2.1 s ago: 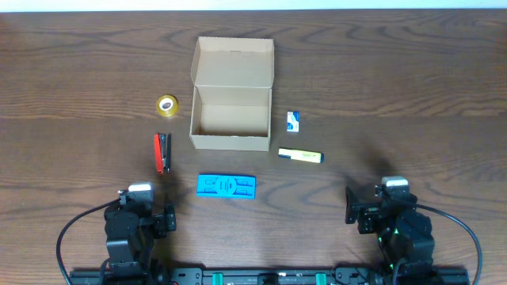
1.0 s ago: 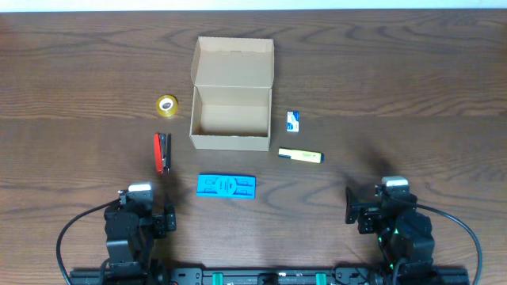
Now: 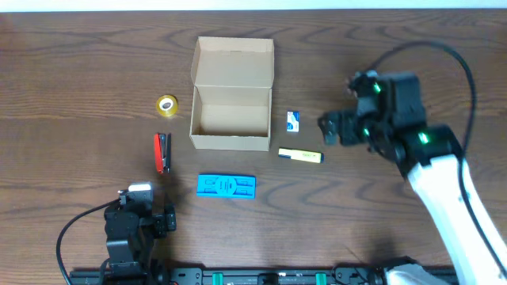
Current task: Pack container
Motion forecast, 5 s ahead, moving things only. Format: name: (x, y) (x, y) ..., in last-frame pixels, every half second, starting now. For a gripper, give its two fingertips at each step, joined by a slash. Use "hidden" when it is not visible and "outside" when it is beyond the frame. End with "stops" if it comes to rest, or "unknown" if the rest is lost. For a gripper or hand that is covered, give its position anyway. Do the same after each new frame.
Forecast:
robot's right gripper: (318, 119)/(357, 114) (296, 100)/(333, 97) (289, 89)/(326, 86) (286, 103)/(320, 108) (282, 118)/(313, 123) (289, 124)/(312, 128) (296, 124)/(305, 125) (302, 103)/(309, 104) (263, 83)/(271, 80) (237, 111)/(243, 105) (239, 120)/(247, 110)

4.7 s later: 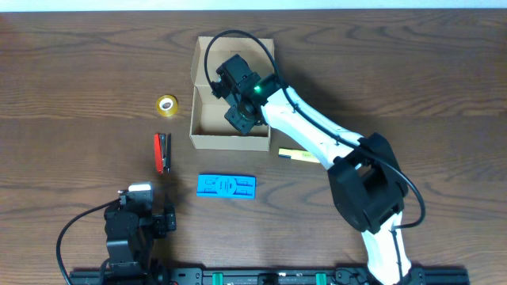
yellow highlighter: (301, 155) (301, 155) (301, 155) (301, 155) (301, 155) (301, 155) (301, 155) (302, 156) (303, 145) (303, 130) (296, 137)
robot's right gripper: (239, 119)/(245, 113) (237, 118)/(247, 107) (233, 109)/(264, 82) (283, 142)/(313, 119) (293, 170)/(319, 146) (293, 170)/(317, 146) (295, 171)/(314, 152) (303, 170)/(312, 162) (307, 170)/(313, 165) (298, 124)/(308, 117) (281, 114)/(292, 106)

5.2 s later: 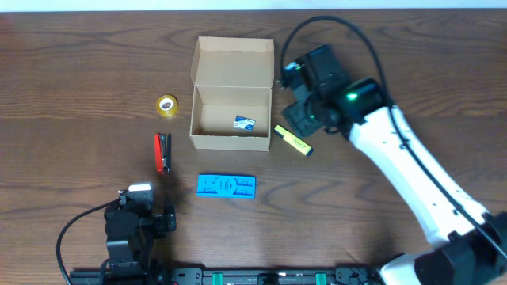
yellow highlighter: (293, 140) (293, 140) (293, 140) (291, 126) (288, 109) (276, 94) (242, 108) (237, 118) (236, 133) hidden hidden
robot's right gripper: (292, 118)/(317, 102) (298, 152)/(324, 135) (297, 158)/(316, 145) (304, 154)/(309, 152) (304, 130)/(309, 127) (278, 111)/(282, 106) (254, 124)/(258, 120) (247, 123)/(258, 111) (238, 137)/(251, 115) (233, 188)/(239, 156) (234, 202)/(240, 167)

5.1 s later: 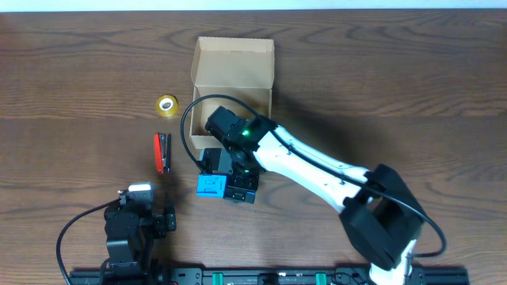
blue rectangular eraser: (226, 186) (226, 186) (226, 187) (207, 164) (217, 129) (237, 100) (235, 112) (236, 118) stops
robot's right gripper: (234, 203)/(240, 169) (234, 208)/(238, 176) (236, 196)/(237, 186) (217, 176)/(219, 162) (218, 137)/(223, 122) (242, 108)/(249, 94) (244, 126)/(251, 113) (236, 129)/(251, 102) (238, 113)/(262, 78) (310, 148)/(346, 119) (332, 207)/(370, 186)

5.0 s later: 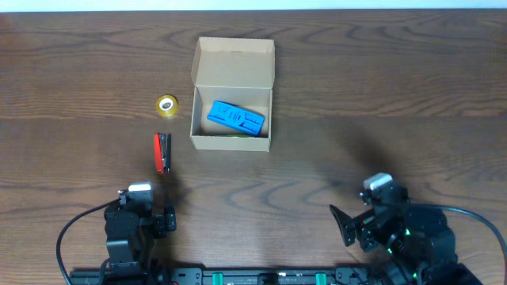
red and black stapler: (162, 153) (162, 153) (162, 153) (162, 153) (162, 153) (162, 153) (161, 153) (160, 153) (154, 139) (146, 116) (178, 112)
robot's left gripper: (126, 198)/(166, 196) (126, 198)/(166, 196) (127, 201)/(166, 199) (116, 165)/(161, 166) (137, 144)/(175, 146) (145, 160)/(180, 159) (142, 158)/(176, 156) (149, 159)/(171, 158) (156, 154)/(165, 153) (145, 120)/(154, 119) (195, 82)/(204, 84)

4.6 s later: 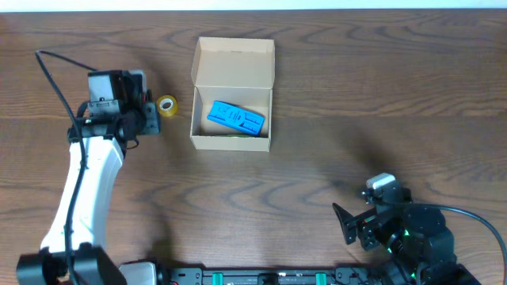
red and black stapler: (145, 111) (187, 112) (229, 113) (222, 118) (206, 123) (202, 123) stops
robot's left gripper: (145, 112)/(155, 112) (207, 86)/(216, 89) (231, 111)/(239, 114) (226, 113)/(244, 120) (221, 97)/(253, 106) (136, 82)/(172, 61) (142, 117)/(163, 89) (154, 129)/(170, 99) (154, 132)/(164, 102) (159, 134)/(168, 110) (163, 122)/(164, 120)

